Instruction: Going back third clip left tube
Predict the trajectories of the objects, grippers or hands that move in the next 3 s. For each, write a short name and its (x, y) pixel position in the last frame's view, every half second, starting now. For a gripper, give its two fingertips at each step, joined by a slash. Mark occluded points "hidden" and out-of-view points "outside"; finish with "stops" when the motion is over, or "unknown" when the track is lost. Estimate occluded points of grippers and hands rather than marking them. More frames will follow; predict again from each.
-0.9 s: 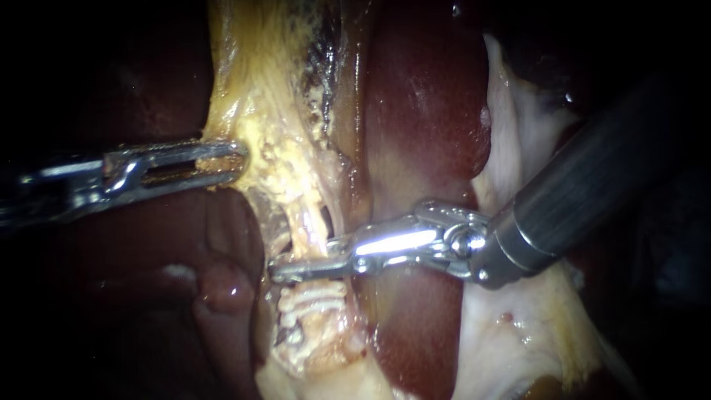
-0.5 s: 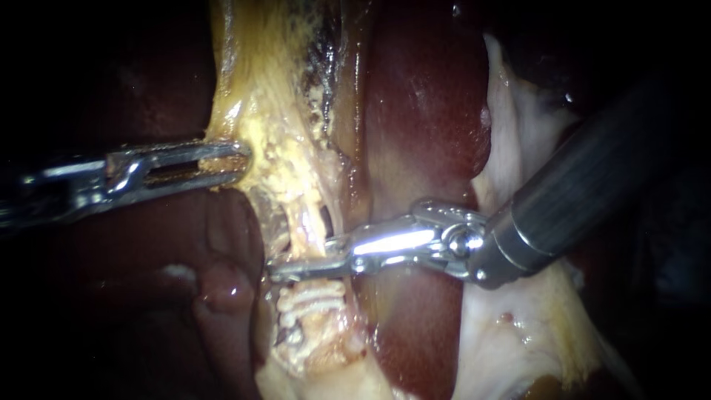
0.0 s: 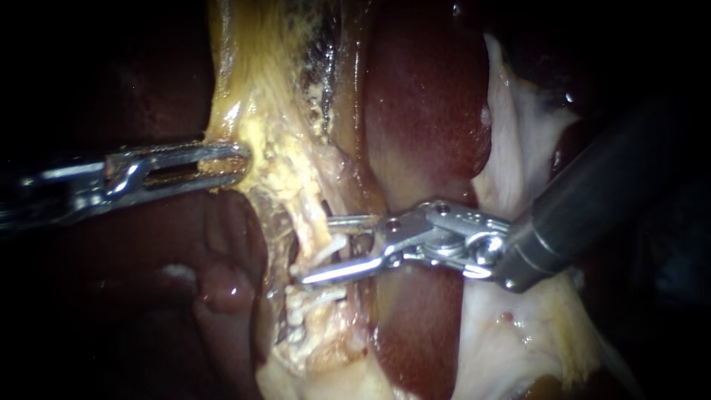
white surgical clip: (320, 257) (350, 247) (332, 247) (315, 247) (310, 247) (319, 246) (321, 244)
yellowish gallbladder with duct: (289, 156) (292, 156) (289, 156) (286, 156) (292, 158) (308, 158) (313, 158)
left gripper: (247, 149)/(244, 176) (248, 149)/(246, 176) (247, 150)/(245, 176) (247, 151)/(244, 177) (263, 154)/(260, 179) (291, 155)/(290, 178) (299, 150)/(298, 173)
right gripper: (312, 222)/(300, 280) (337, 211)/(345, 282) (361, 202)/(371, 276) (385, 193)/(397, 270) (405, 186)/(417, 265) (414, 182)/(427, 262) (417, 180)/(430, 260)

